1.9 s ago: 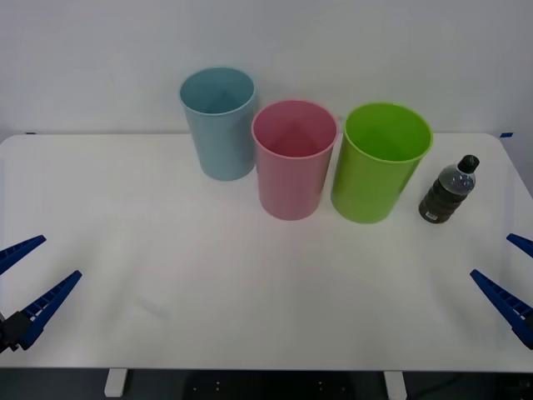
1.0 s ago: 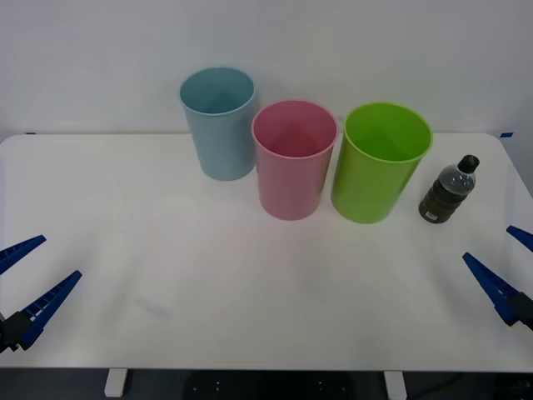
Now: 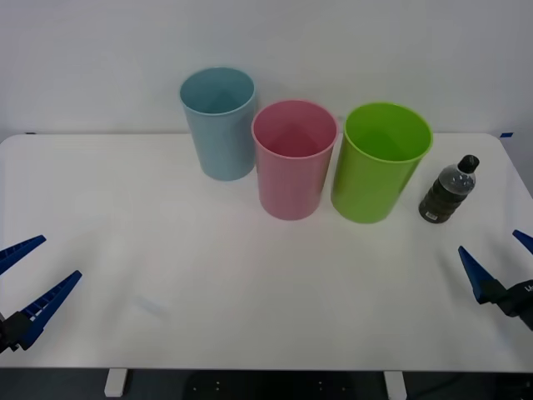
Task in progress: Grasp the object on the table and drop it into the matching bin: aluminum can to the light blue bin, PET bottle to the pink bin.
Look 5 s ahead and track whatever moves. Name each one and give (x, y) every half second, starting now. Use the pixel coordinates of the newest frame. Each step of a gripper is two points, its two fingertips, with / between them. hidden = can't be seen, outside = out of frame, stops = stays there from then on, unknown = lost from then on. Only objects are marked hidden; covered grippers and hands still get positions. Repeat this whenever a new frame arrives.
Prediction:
PET bottle with dark label: (447, 192) (447, 192) (447, 192) (447, 192) (447, 192) (447, 192) (447, 191) (451, 192) (467, 203) (482, 208) (495, 199)
robot's right gripper: (464, 249)/(514, 234) (456, 236)/(505, 226) (445, 221)/(493, 213) (434, 209)/(480, 203) (425, 200)/(469, 194) (417, 191)/(460, 186) (423, 191)/(453, 187) (434, 189)/(444, 187) (447, 198)/(458, 196) (459, 208)/(470, 206) (473, 201)/(484, 199)

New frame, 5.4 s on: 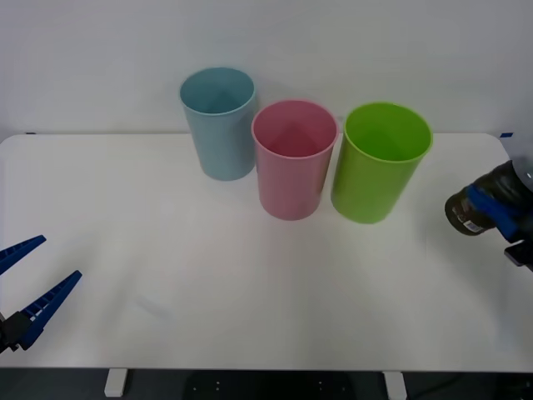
PET bottle with dark label: (505, 191) (483, 149) (453, 108) (409, 80) (368, 70) (333, 67) (310, 80) (306, 115) (301, 149) hidden hidden
robot's right gripper: (477, 183)/(487, 181) (462, 144)/(471, 140) (415, 111)/(423, 105) (375, 87)/(384, 81) (336, 77)/(344, 70) (299, 74)/(307, 67) (286, 76)/(294, 70) (279, 84)/(305, 62) (279, 88)/(311, 60) (297, 99)/(330, 68) (330, 111)/(365, 77)

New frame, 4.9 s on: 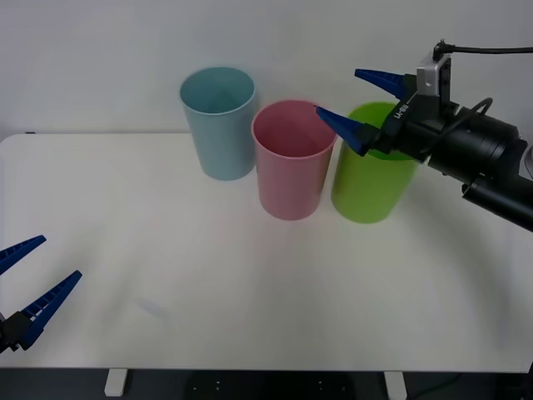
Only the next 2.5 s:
robot's right gripper: (320, 107)/(355, 73) (364, 132)/(403, 95) (411, 179)/(452, 136) (454, 233)/(497, 187) (474, 261)/(516, 216) (479, 278)/(520, 236)

